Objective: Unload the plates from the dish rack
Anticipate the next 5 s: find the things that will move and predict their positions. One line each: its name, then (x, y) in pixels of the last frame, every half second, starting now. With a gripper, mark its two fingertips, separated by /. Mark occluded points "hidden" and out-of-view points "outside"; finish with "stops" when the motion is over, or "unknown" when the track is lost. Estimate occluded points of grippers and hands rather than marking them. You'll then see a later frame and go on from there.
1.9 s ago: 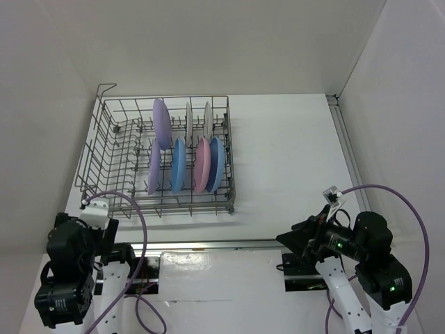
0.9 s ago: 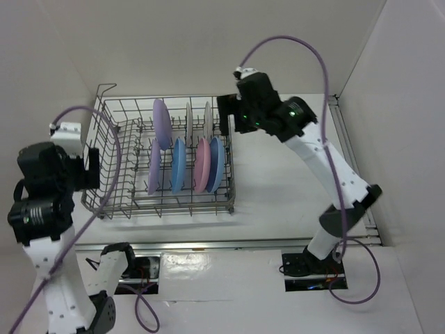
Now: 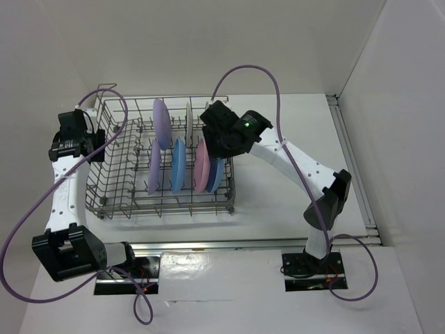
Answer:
darker blue plate: (216, 165) (215, 165) (215, 164) (214, 153) (253, 117) (262, 124) (263, 131) stops
pink plate: (202, 165) (202, 165) (202, 165) (200, 166) (189, 167) (188, 167) (188, 167) (195, 167) (201, 167) stops
robot's left gripper: (70, 155)/(95, 156) (70, 155)/(95, 156) (78, 155)/(95, 156) (81, 154)/(94, 155) (81, 154)/(94, 155) (81, 154)/(94, 155) (81, 154)/(94, 155) (81, 155)/(94, 156) (82, 155)/(96, 156) stops
robot's right gripper: (213, 156)/(230, 152) (218, 157)/(230, 155) (217, 155)/(222, 155) (217, 142)/(224, 142) (270, 111)/(274, 112) (291, 134)/(293, 136) (275, 137)/(277, 139) (275, 129)/(286, 142) (271, 110)/(292, 122) (205, 144)/(231, 144) (202, 164)/(216, 163)

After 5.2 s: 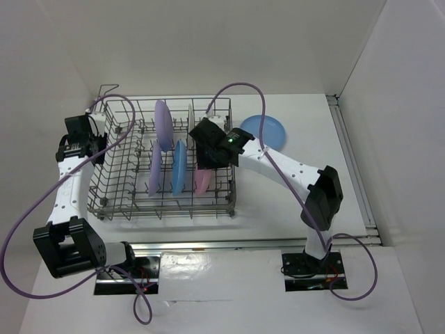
pink plate: (203, 167) (205, 163) (225, 129) (268, 110) (262, 125) (261, 128) (263, 132) stops
robot's right gripper: (201, 165)/(215, 164) (207, 158)/(214, 158) (241, 113)/(246, 114) (288, 115)/(291, 117) (271, 129)/(273, 131) (267, 127)/(276, 134) (269, 129)/(287, 137) (275, 130)/(291, 136) (273, 140)/(273, 140) (283, 140)/(283, 140) (282, 144)/(282, 144)

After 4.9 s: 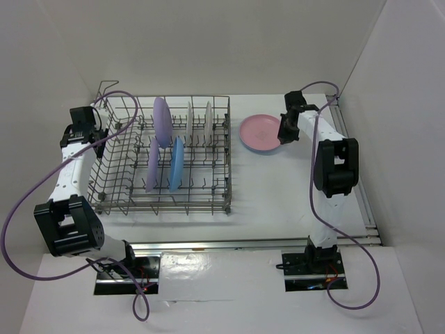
light blue plate: (177, 164) (177, 164) (177, 164) (177, 164) (177, 164) (177, 164) (177, 164) (179, 162) (180, 156) (214, 101) (281, 108)
robot's right gripper: (282, 143)/(282, 143) (281, 146)/(281, 146) (263, 128)/(286, 131) (181, 120)/(206, 118) (173, 160)/(194, 156) (170, 157)/(181, 156) (163, 159)/(185, 156) (181, 163)/(186, 162) (183, 154)/(190, 154) (227, 101)/(232, 102) (288, 113)/(292, 115)

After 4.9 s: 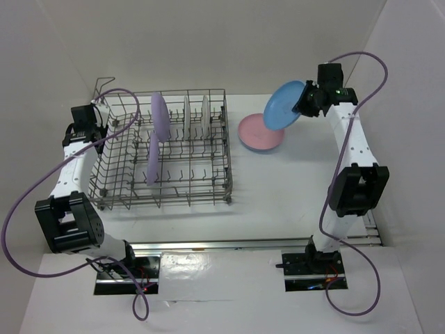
light blue plate: (285, 105) (263, 122) (261, 127) (261, 130) stops
robot's right gripper: (292, 108)/(296, 110) (270, 125)/(272, 127) (265, 123)/(275, 129) (272, 124)/(290, 134) (293, 127)/(309, 132) (288, 137)/(305, 139) (291, 136)/(308, 137) (196, 98)/(223, 96) (145, 152)/(167, 146) (140, 153)/(163, 151) (145, 158)/(157, 156)

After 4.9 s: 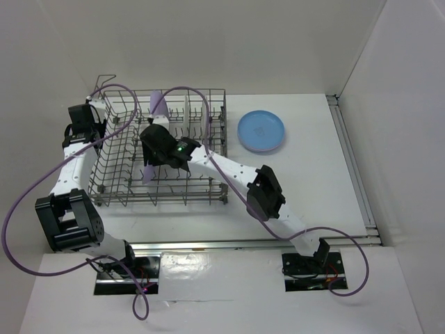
purple plate: (149, 157) (147, 126) (194, 119) (243, 113) (265, 117) (261, 125) (260, 129) (260, 130) (260, 130) (260, 130) (258, 126)
robot's right gripper: (144, 159)/(156, 157) (151, 123)/(163, 122) (271, 91)/(281, 96) (279, 116)/(286, 120) (271, 117)/(277, 120) (262, 121)/(272, 125) (272, 124)/(291, 132) (290, 124)/(312, 131) (269, 145)/(289, 150) (267, 149)/(276, 151) (267, 144)/(276, 147)

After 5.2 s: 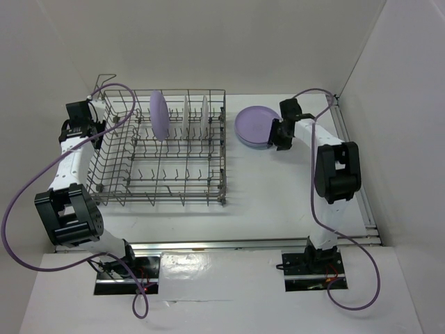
white patterned plate: (204, 117) (204, 117) (204, 117) (203, 116) (217, 110) (253, 103) (260, 175) (254, 198) stops
robot's right gripper: (269, 146)/(278, 149) (217, 92)/(240, 92) (198, 114)/(217, 114) (197, 119)/(205, 119) (204, 98)/(209, 98) (272, 96)/(272, 96) (288, 163)/(288, 163) (275, 196)/(275, 196) (282, 165)/(300, 176) (181, 103)/(206, 101) (176, 118)/(197, 114)

